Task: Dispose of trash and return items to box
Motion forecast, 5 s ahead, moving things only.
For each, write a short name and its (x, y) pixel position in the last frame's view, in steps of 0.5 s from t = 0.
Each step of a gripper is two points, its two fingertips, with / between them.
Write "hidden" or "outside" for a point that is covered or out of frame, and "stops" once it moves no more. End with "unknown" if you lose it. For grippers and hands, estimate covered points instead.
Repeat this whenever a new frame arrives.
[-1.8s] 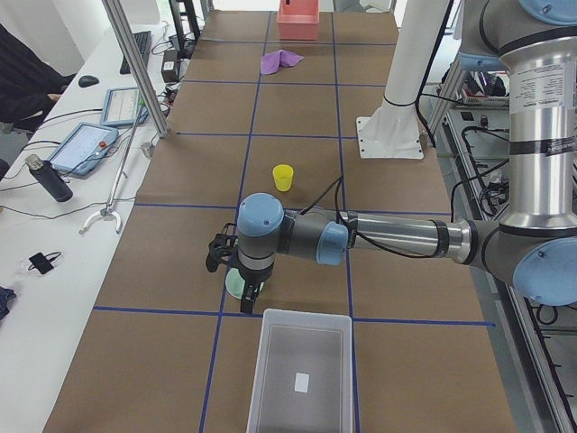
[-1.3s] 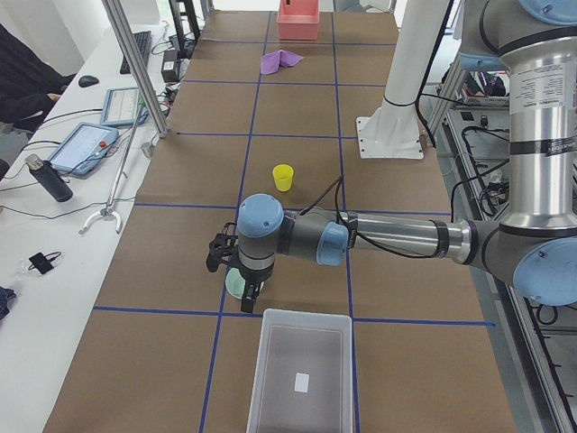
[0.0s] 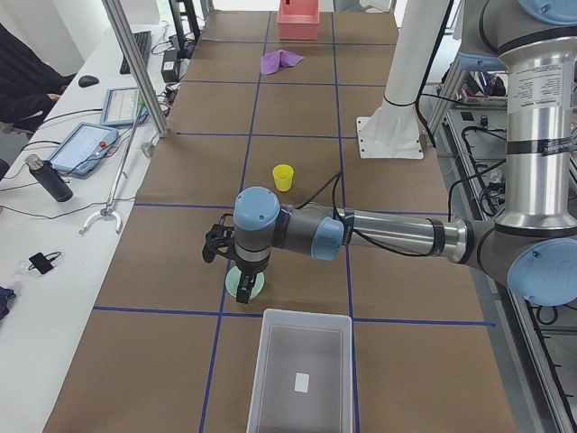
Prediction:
yellow cup: (283, 178) (283, 178) (283, 178) (283, 178) (283, 178) (283, 178) (283, 178) (284, 177) (280, 176) (270, 177) (259, 178)
robot's left gripper: (245, 299)/(254, 268) (240, 291)/(248, 260) (246, 247)/(248, 219) (265, 207)/(262, 184) (273, 192)/(268, 172) (282, 190)/(277, 171) (284, 193)/(281, 176) (284, 189)/(283, 183) (288, 178)/(288, 178) (275, 169)/(275, 168) (260, 182)/(260, 181)
robot's right gripper: (288, 8)/(291, 1) (288, 7)/(291, 1) (288, 7)/(291, 1) (288, 7)/(291, 0) (287, 7)/(290, 0) (287, 7)/(290, 0) (287, 7)/(290, 1) (287, 7)/(290, 1) (284, 8)/(287, 1) (277, 22)/(278, 15) (277, 41)/(277, 34)

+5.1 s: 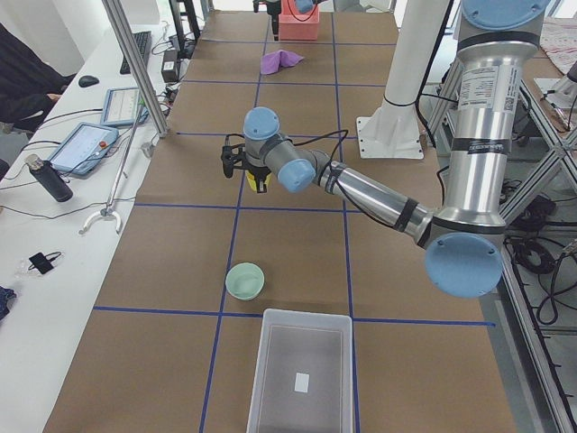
yellow cup: (258, 179) (255, 224) (253, 264) (254, 289) (255, 303) (259, 317) (273, 328) (287, 339) (296, 348) stops
purple cloth: (280, 61) (280, 61) (280, 61) (281, 61) (281, 58) (282, 52) (281, 34) (281, 16) (281, 4) (282, 2) hidden
robot's left gripper: (259, 187)/(259, 187) (254, 237)/(254, 236) (250, 278)/(250, 277) (249, 301)/(250, 300) (245, 309)/(245, 308) (256, 331)/(256, 330) (273, 344)/(273, 343) (288, 348)/(288, 347) (292, 357)/(292, 355) (269, 354)/(280, 325) (236, 333)/(249, 300)
robot's right gripper: (277, 43)/(277, 35) (278, 51)/(277, 42) (277, 58)/(276, 47) (277, 64)/(276, 56) (278, 59)/(278, 59) (280, 42)/(280, 41) (277, 19)/(277, 19) (279, 2)/(279, 1) outside outside outside

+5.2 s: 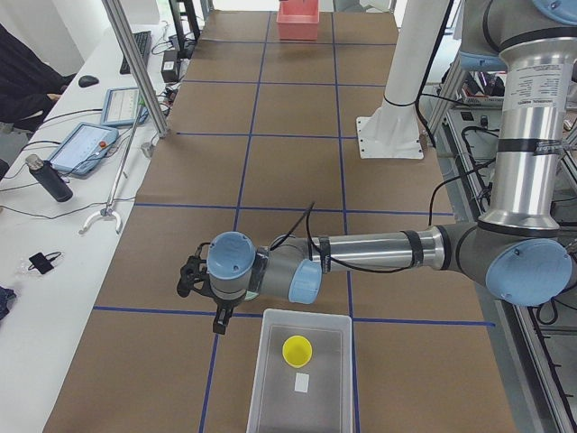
pale green bowl: (244, 281) (244, 281) (244, 281) (244, 281) (244, 281) (244, 281) (243, 279) (241, 276) (241, 293) (241, 311) (242, 328)
purple cloth: hidden hidden (298, 0) (299, 2) (300, 14) (301, 20) stops
robot's left gripper: (223, 325)/(234, 291) (205, 308)/(213, 276) (209, 304)/(215, 275) (222, 311)/(227, 283) (228, 309)/(233, 281) (233, 308)/(238, 282) (236, 304)/(241, 284) (240, 293)/(240, 292) (239, 272)/(239, 271) (230, 295)/(230, 294) (240, 355)/(241, 353)

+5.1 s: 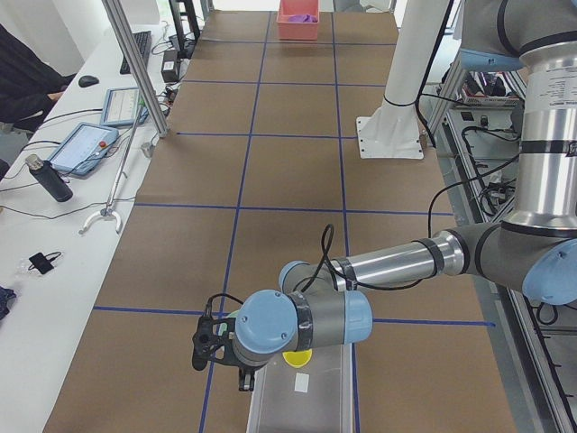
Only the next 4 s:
pale green bowl: (242, 331) (277, 363) (302, 389) (304, 401) (306, 413) stops
robot's left gripper: (244, 362)/(244, 361) (289, 404)/(289, 402) (308, 424)/(308, 423) (308, 431)/(308, 430) outside/(297, 411) (262, 420)/(263, 375) (226, 349)/(234, 312) (226, 309)/(235, 277) (238, 292)/(245, 261)

